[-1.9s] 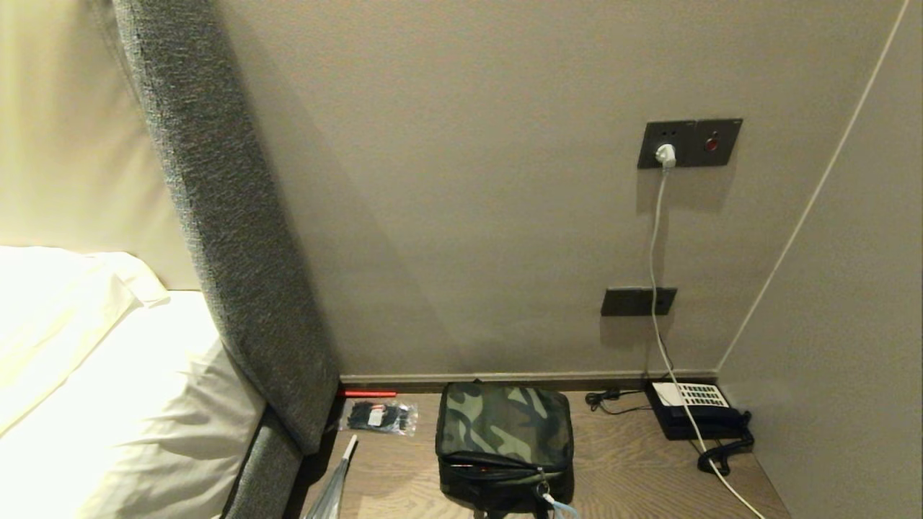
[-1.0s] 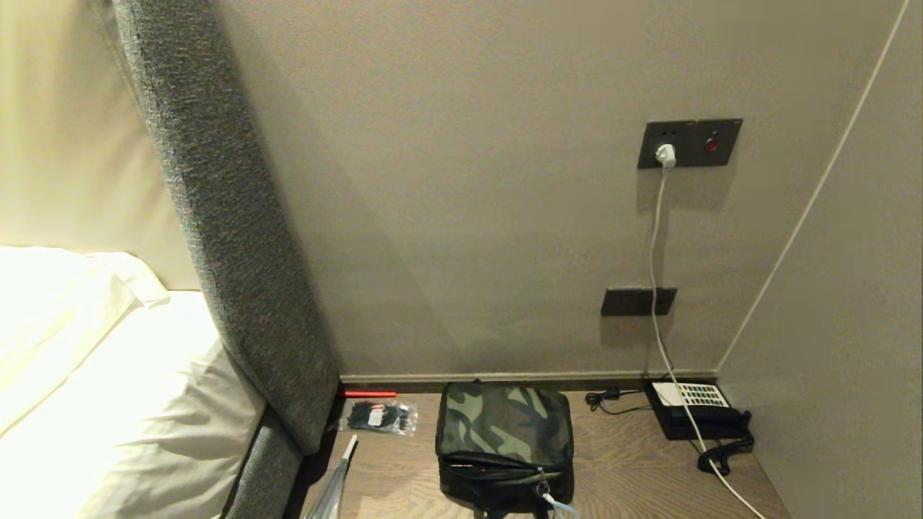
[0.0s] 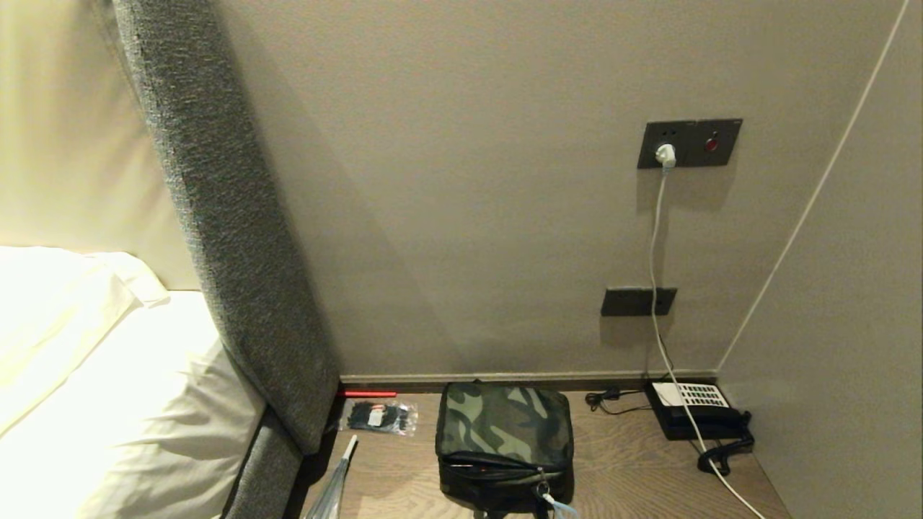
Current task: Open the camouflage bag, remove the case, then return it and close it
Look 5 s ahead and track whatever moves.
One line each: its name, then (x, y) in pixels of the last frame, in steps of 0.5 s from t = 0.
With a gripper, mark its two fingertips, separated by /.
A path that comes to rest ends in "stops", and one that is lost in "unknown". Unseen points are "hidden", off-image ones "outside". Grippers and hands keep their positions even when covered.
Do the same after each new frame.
camouflage bag: (505, 447) (505, 447) (505, 447) (505, 432) (505, 411) (505, 392) (506, 373) (508, 353) (511, 334) (514, 317) (517, 303)

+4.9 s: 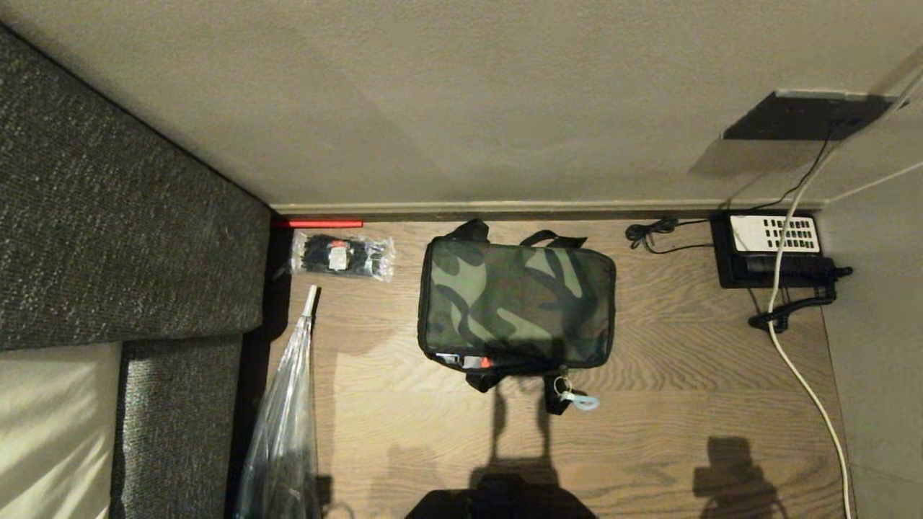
robot's right gripper: outside outside outside outside outside outside outside (899, 431)/(900, 431) (774, 494)/(774, 494) (651, 409)/(652, 409) (577, 375)/(578, 374)

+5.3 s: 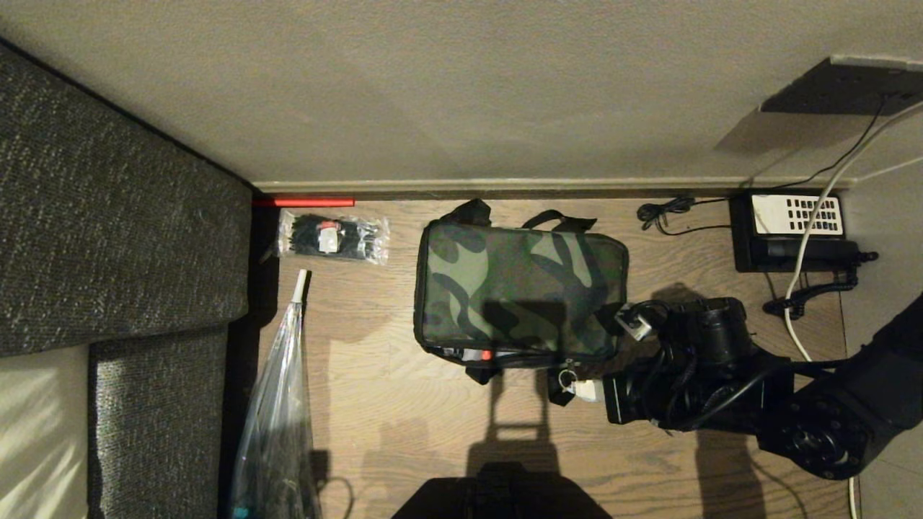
robot's right gripper: (573, 387)/(577, 385) (558, 392)/(588, 382) (544, 381)/(583, 369) (544, 382)/(577, 373) (563, 380)/(564, 379) (577, 392)/(578, 391) (601, 396)/(603, 395) (627, 381)/(628, 380) (643, 367)/(644, 367) (658, 368)/(659, 368) (660, 365)/(661, 364)

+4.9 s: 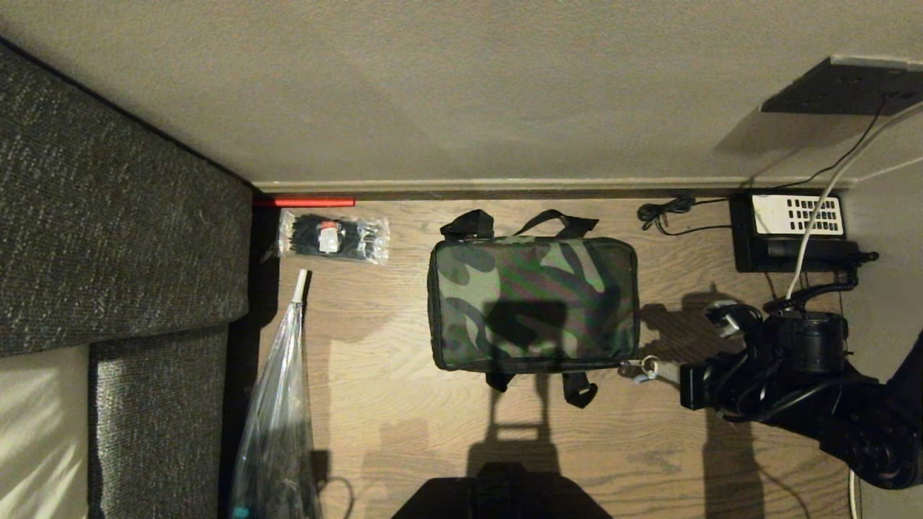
robot's right gripper: (661, 365)/(662, 365) (654, 367)/(655, 366) (645, 374)/(646, 374) (643, 373)/(644, 373) (642, 373)/(643, 373) (665, 355)/(666, 354) (669, 349)/(670, 348) (647, 360)/(648, 360) (626, 366)/(626, 366) (623, 357)/(624, 357) (647, 355)/(648, 355)

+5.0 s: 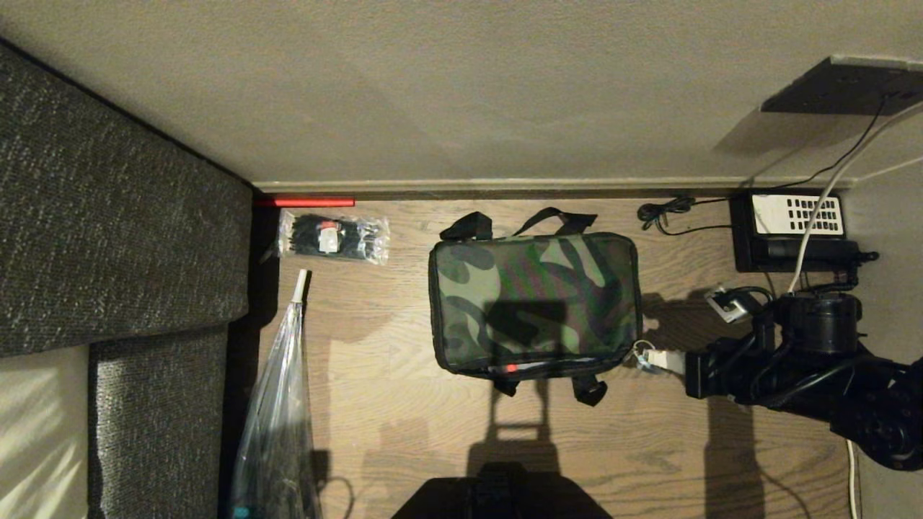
robot's right gripper: (647, 355)/(648, 355) (664, 357)/(665, 356) (679, 360)/(680, 360) (682, 351)/(683, 351) (670, 334)/(671, 333) (665, 314)/(666, 313) (661, 302)/(662, 302) (660, 307)/(661, 307) (645, 329)/(652, 326) (655, 335)/(680, 325) (668, 332)/(696, 321)

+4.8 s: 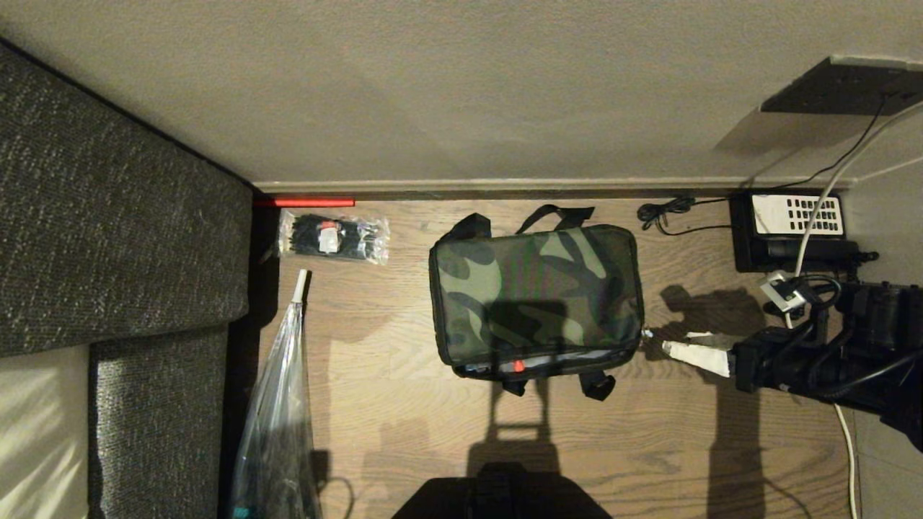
robot's right gripper: (666, 346)/(691, 334) (663, 319)/(699, 309) (645, 302)/(684, 292) (628, 294)/(671, 284) (608, 313)/(650, 301) (611, 319)/(652, 305) (649, 315)/(693, 305) (663, 368)/(701, 349) (658, 394)/(687, 351) (625, 382)/(652, 335) (613, 370)/(639, 325)

